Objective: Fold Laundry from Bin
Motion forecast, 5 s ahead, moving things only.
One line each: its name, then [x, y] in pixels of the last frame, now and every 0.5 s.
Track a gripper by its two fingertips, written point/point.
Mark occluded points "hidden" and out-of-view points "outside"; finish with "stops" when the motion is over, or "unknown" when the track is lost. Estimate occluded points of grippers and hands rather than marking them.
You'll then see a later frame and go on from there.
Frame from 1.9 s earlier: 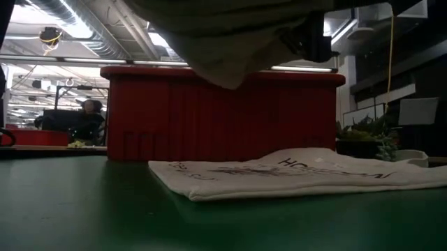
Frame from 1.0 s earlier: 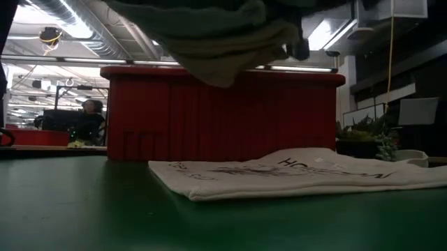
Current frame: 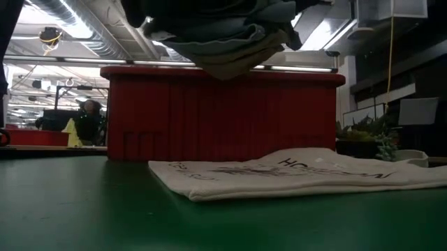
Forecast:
stack of folded clothes: [222, 32] [227, 38] [230, 50] [236, 66] hidden hidden hidden hidden hidden hidden hidden
left gripper: [180, 24]/[180, 13] [197, 33]/[197, 23] [207, 50]/[207, 40] [213, 76]/[213, 68] [213, 97]/[214, 90] [210, 107]/[212, 101] [204, 109]/[209, 101] [192, 105]/[203, 97] [186, 92]/[198, 85] [193, 86]/[205, 81] [210, 96]/[217, 92]
right gripper: [250, 31]/[249, 18] [247, 35]/[246, 25] [245, 48]/[244, 38] [249, 71]/[248, 63] [255, 95]/[253, 88] [255, 105]/[253, 99] [259, 108]/[254, 100] [270, 108]/[262, 100] [275, 97]/[266, 90] [270, 88]/[262, 82] [259, 95]/[254, 91]

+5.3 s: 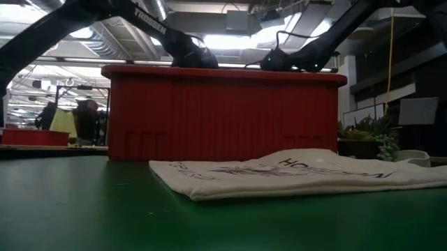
left gripper: [212, 107]/[216, 105] [208, 92]/[212, 91] [206, 106]/[209, 105] [205, 106]/[208, 104] [206, 94]/[209, 92] [207, 93]/[210, 92] [193, 51]/[196, 49] outside outside outside outside
right gripper: [257, 107]/[254, 105] [258, 92]/[256, 90] [265, 107]/[262, 105] [265, 105]/[262, 103] [258, 90]/[255, 89] [257, 92]/[254, 91] [260, 25]/[258, 23] outside outside outside outside

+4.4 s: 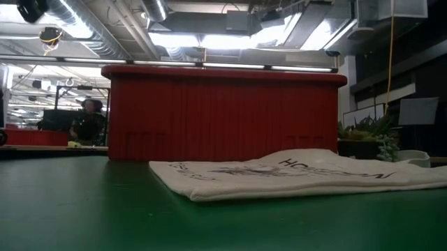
left gripper: outside outside [104, 27]/[104, 24] [106, 31]/[106, 28] [108, 36]/[108, 33] [106, 34]/[106, 31] [94, 22]/[94, 20] stops
right gripper: outside outside [339, 43]/[339, 40] [338, 59]/[338, 56] [340, 90]/[340, 87] [353, 120]/[352, 117] [352, 78]/[352, 75] [342, 50]/[342, 47] [355, 62]/[355, 59] [358, 63]/[358, 60] [365, 62]/[365, 59]

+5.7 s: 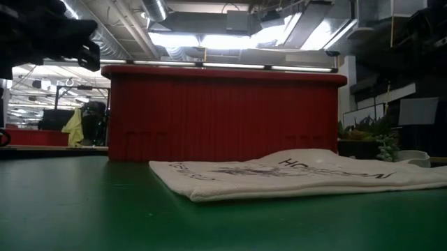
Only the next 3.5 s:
left gripper: [97, 26]/[97, 23] [122, 68]/[122, 64] [121, 67]/[121, 63] stops

